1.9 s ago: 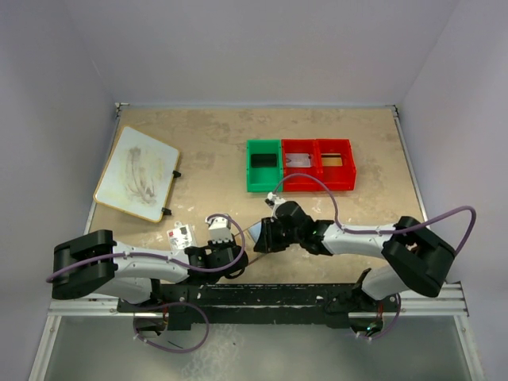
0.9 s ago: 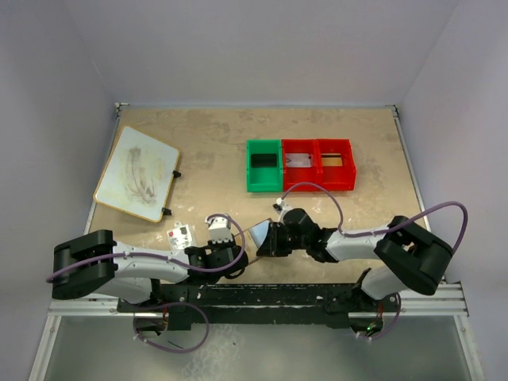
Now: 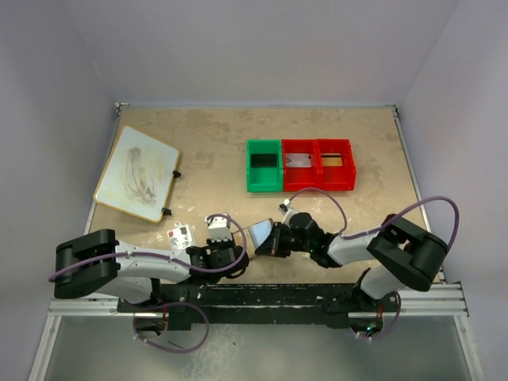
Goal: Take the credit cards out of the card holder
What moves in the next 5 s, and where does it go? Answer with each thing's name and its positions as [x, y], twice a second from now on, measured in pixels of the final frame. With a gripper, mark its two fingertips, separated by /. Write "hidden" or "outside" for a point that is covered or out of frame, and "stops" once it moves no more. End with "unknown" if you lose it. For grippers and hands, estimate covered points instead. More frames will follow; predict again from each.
brown card holder: [254, 240] [253, 240] [255, 244] [254, 243] [256, 244] [260, 247] stops
robot's left gripper: [236, 252]/[238, 252] [238, 252]/[239, 252] [229, 247]/[233, 246] [236, 251]/[238, 250] [240, 248]/[241, 248] [241, 245]/[242, 244] [241, 243]/[242, 243] stops
robot's right gripper: [255, 251]/[255, 251] [262, 241]/[262, 241] [247, 235]/[251, 234] [247, 243]/[251, 242] [251, 240]/[253, 239] [257, 244]/[257, 244] [260, 248]/[262, 248] [256, 246]/[256, 246] [258, 243]/[258, 243] [264, 240]/[265, 240] [257, 241]/[262, 241]

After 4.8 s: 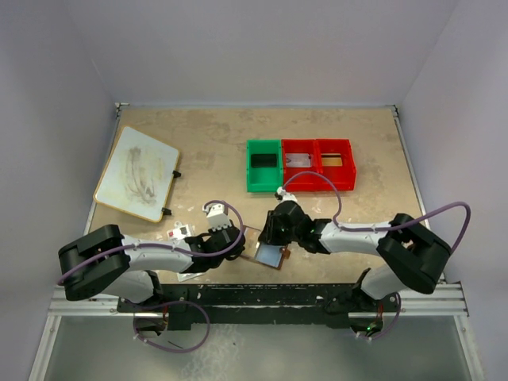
brown card holder: [263, 248] [263, 249] [263, 249] [262, 249] [260, 249] [260, 247] [260, 245] [259, 242] [256, 239] stops
robot's left gripper: [241, 240]/[242, 240] [241, 241]/[243, 241] [242, 242]/[243, 242] [241, 242]/[242, 241] [240, 241]/[241, 241] [240, 241]/[241, 241] [240, 241]/[241, 241] [236, 246]/[237, 246] [228, 246]/[230, 246] [227, 247]/[229, 246] [235, 248]/[238, 248]
robot's right gripper: [259, 238]/[264, 239] [259, 249]/[261, 249] [256, 250]/[257, 250] [255, 250]/[256, 251] [253, 248]/[253, 249] [254, 246]/[255, 246] [253, 247]/[254, 248] [256, 240]/[258, 241] [255, 235]/[255, 235] stops

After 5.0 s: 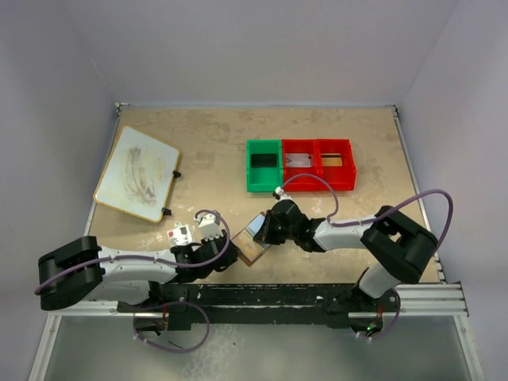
robot's left gripper: [236, 249]/[239, 248] [241, 246]/[245, 245] [247, 240]/[250, 239] [247, 238]/[251, 237] [252, 236]/[257, 236] [252, 239]/[254, 238] [247, 242]/[250, 241] [238, 243]/[243, 242] stops
robot's right gripper: [256, 238]/[256, 238] [256, 237]/[256, 237] [259, 239]/[259, 239] [260, 240]/[264, 240] [259, 241]/[263, 241] [259, 241]/[264, 242] [261, 242]/[265, 242] [260, 242]/[264, 243] [258, 243]/[262, 243] [254, 242]/[258, 243] [254, 239]/[255, 239]

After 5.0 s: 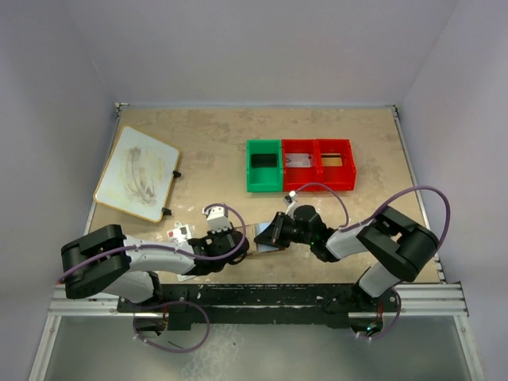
brown card holder: [260, 240] [260, 248] [263, 252] [264, 254] [263, 255] [262, 254] [260, 252] [258, 249] [254, 237] stops
gold credit card: [250, 240] [251, 244] [253, 247] [255, 249] [255, 250] [254, 248] [252, 246] [250, 244] stops
robot's right gripper: [254, 239]/[255, 239] [253, 246]/[254, 247] [255, 249]/[257, 251] [254, 261]/[256, 263] [252, 260]/[254, 262] [253, 258]/[254, 259] [251, 255]/[251, 255] [249, 253]/[249, 253] [257, 240]/[257, 240] [260, 233]/[261, 234] [258, 235]/[260, 236]

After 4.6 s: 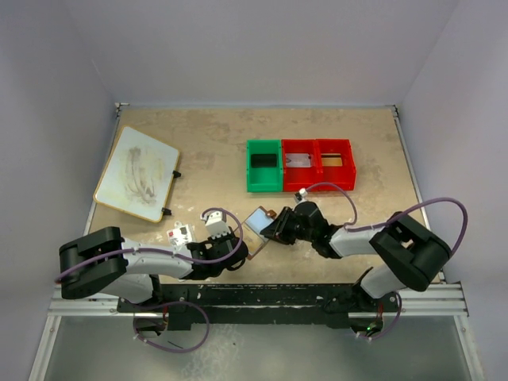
brown card holder: [253, 233] [254, 234] [254, 235] [258, 237] [259, 237] [257, 237] [256, 236] [257, 236] [260, 239] [262, 239] [264, 238]
gold credit card: [248, 240] [248, 240] [248, 240] [251, 241] [251, 241] [250, 241] [249, 240] [250, 239] [254, 240] [260, 239] [268, 236]
robot's right gripper: [261, 232]/[264, 234] [258, 236]/[260, 237] [258, 240]/[259, 240] [265, 240]/[265, 240] [265, 242]/[266, 242] [260, 243]/[261, 243] [255, 244]/[257, 244] [256, 244]/[256, 244] [263, 244]/[263, 244] [270, 242]/[270, 242] [278, 238]/[278, 238]

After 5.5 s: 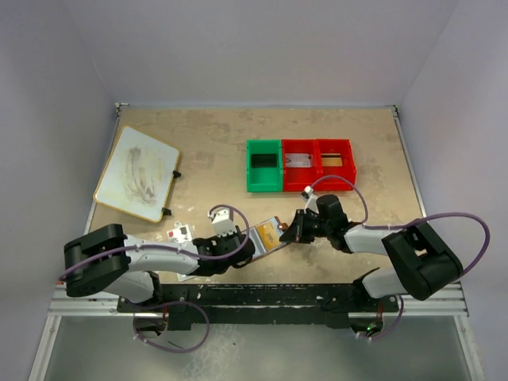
gold credit card: [270, 236] [271, 236] [271, 236] [272, 235] [273, 234] [274, 228] [283, 195] hidden hidden hidden [315, 163]
green bin: [264, 166] [264, 166] [264, 166] [264, 166] [264, 166] [264, 166] [264, 166] [264, 166] [264, 166] [259, 166] [251, 166]
red double bin: [318, 165] [318, 165] [318, 165] [318, 165] [318, 165] [318, 165] [318, 165] [318, 165] [318, 165] [313, 166] [305, 167]
robot's left gripper: [243, 247]/[247, 246] [242, 239]/[250, 238] [263, 240]/[265, 240] [265, 239]/[266, 239] [264, 239]/[265, 239] [258, 239]/[260, 239] [249, 226]/[255, 225] [227, 223]/[242, 220] [215, 225]/[231, 222] stops
robot's right gripper: [280, 238]/[280, 238] [282, 239]/[282, 239] [281, 239]/[281, 239] [278, 239]/[279, 239] [273, 233]/[274, 233] [274, 229]/[274, 229] [284, 192]/[284, 192] [322, 157]/[322, 157] [334, 158]/[334, 158] [320, 167]/[320, 167] [323, 157]/[323, 157]

